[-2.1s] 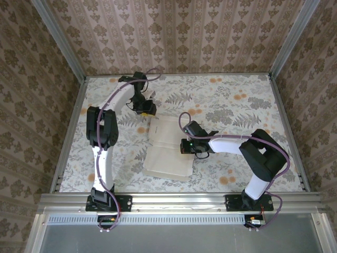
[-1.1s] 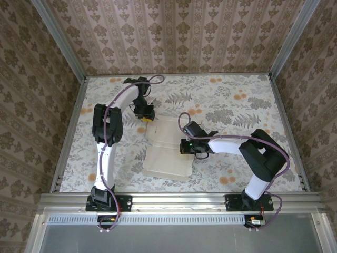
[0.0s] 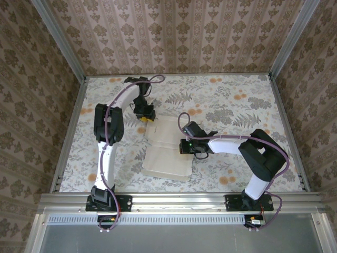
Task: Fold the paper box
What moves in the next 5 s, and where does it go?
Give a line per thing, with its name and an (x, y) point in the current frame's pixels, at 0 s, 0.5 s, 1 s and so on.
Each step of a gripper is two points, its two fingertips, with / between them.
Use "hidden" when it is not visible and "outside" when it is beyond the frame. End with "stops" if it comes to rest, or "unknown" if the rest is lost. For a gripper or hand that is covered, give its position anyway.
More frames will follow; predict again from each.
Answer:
white and blue paper box: (170, 148) (170, 147) (172, 144) (182, 134) (182, 136) (180, 138) (177, 140) (177, 140) stops
robot's left gripper: (147, 122)/(152, 122) (148, 125)/(151, 125) (154, 119)/(154, 119) (158, 112)/(158, 112) (159, 116)/(160, 116) (157, 119)/(157, 119) (153, 124)/(154, 124) (155, 126)/(155, 126) (155, 127)/(156, 127) (154, 128)/(154, 128) (156, 129)/(157, 129)
robot's right gripper: (181, 149)/(182, 149) (181, 149)/(182, 149) (178, 149)/(178, 149) (174, 165)/(174, 165) (171, 165)/(172, 165) (166, 165)/(166, 165) (164, 165)/(164, 165) stops

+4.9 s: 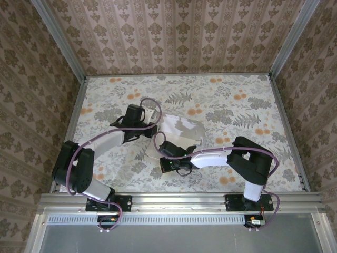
white and blue paper box: (176, 142) (176, 143) (175, 144) (175, 145) (175, 146) (173, 146) (170, 146) stops
robot's left gripper: (156, 129)/(156, 129) (156, 129)/(156, 130) (155, 132)/(156, 132) (155, 131)/(156, 132) (155, 131)/(156, 132) (155, 132)/(156, 132) (153, 138)/(154, 139) (146, 138)/(149, 139) (140, 126)/(142, 126) (146, 109)/(149, 109) (153, 113)/(155, 113)
robot's right gripper: (163, 165)/(163, 165) (163, 163)/(163, 163) (167, 142)/(168, 142) (173, 119)/(180, 114) (174, 127)/(179, 122) (176, 127)/(178, 125) (176, 129)/(176, 129) stops

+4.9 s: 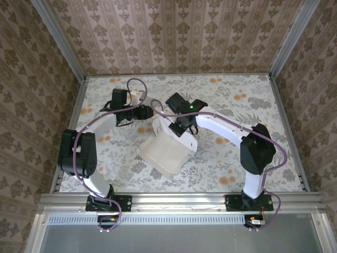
robot's left gripper: (153, 112)/(155, 112) (155, 116)/(157, 117) (155, 119)/(156, 119) (156, 119)/(156, 119) (157, 120)/(157, 120) (157, 120)/(157, 120) (157, 120)/(157, 120) (157, 120)/(157, 120) (156, 120)/(157, 120) (150, 117)/(152, 117) (149, 126)/(151, 126)
robot's right gripper: (176, 129)/(176, 129) (176, 129)/(176, 129) (176, 129)/(176, 129) (175, 130)/(177, 128) (171, 118)/(176, 115) (167, 109)/(172, 109) (163, 111)/(168, 112) (159, 115)/(164, 115) stops

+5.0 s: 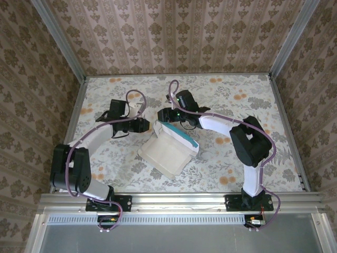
white and blue paper box: (170, 148) (170, 148) (172, 148) (178, 146) (177, 147) (177, 147) (175, 148) (175, 149) (174, 148) (174, 146) (176, 144)
robot's left gripper: (149, 126)/(150, 126) (155, 126)/(158, 127) (157, 127)/(160, 128) (159, 127)/(162, 129) (159, 129)/(161, 130) (159, 129)/(161, 130) (158, 129)/(161, 131) (158, 129)/(161, 130) (160, 127)/(162, 128) (163, 124)/(165, 125) (164, 122)/(166, 123)
robot's right gripper: (158, 116)/(163, 116) (158, 116)/(163, 115) (158, 116)/(164, 115) (158, 116)/(164, 116) (158, 118)/(164, 117) (158, 118)/(165, 118) (158, 118)/(165, 119) (158, 119)/(166, 119) (160, 117)/(167, 118) (161, 116)/(168, 118) (164, 114)/(171, 117)

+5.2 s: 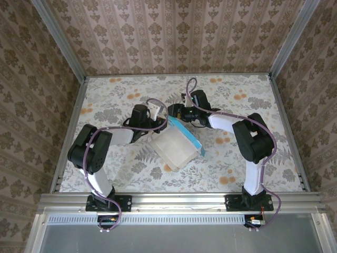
white and blue paper box: (177, 143) (179, 140) (180, 138) (180, 137) (181, 136) (181, 135) (181, 135) (180, 136) (179, 137) (179, 140) (178, 142)
robot's left gripper: (165, 120)/(167, 121) (168, 117)/(171, 119) (171, 116)/(173, 118) (173, 116)/(175, 117) (174, 114)/(175, 115) (175, 111)/(177, 113) (176, 111)/(177, 111) (176, 111)/(176, 111) (167, 117)/(168, 118) (159, 124)/(160, 125) (154, 125)/(158, 126)
robot's right gripper: (167, 112)/(174, 115) (172, 107)/(179, 111) (172, 105)/(178, 109) (171, 105)/(177, 110) (172, 105)/(177, 108) (172, 104)/(176, 107) (173, 103)/(176, 106) (173, 102)/(177, 106) (167, 108)/(172, 112) (170, 103)/(176, 106) (174, 104)/(181, 106)

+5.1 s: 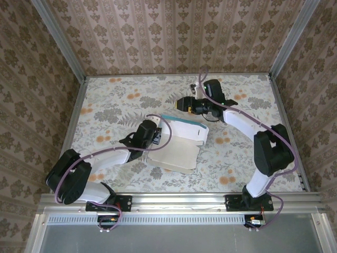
robot's left gripper: (153, 126)/(158, 128) (145, 124)/(163, 130) (139, 129)/(156, 135) (140, 132)/(156, 137) (140, 126)/(155, 129) (146, 111)/(159, 114) (151, 106)/(164, 110) (154, 112)/(166, 116) (154, 114)/(166, 118) (155, 117)/(167, 122) (155, 118)/(168, 123)
robot's right gripper: (175, 106)/(182, 108) (179, 117)/(188, 117) (184, 123)/(193, 122) (191, 129)/(201, 128) (198, 134)/(208, 133) (203, 131)/(213, 132) (204, 124)/(213, 124) (204, 126)/(212, 127) (204, 130)/(210, 130) (205, 130)/(206, 130) (203, 130)/(204, 130)

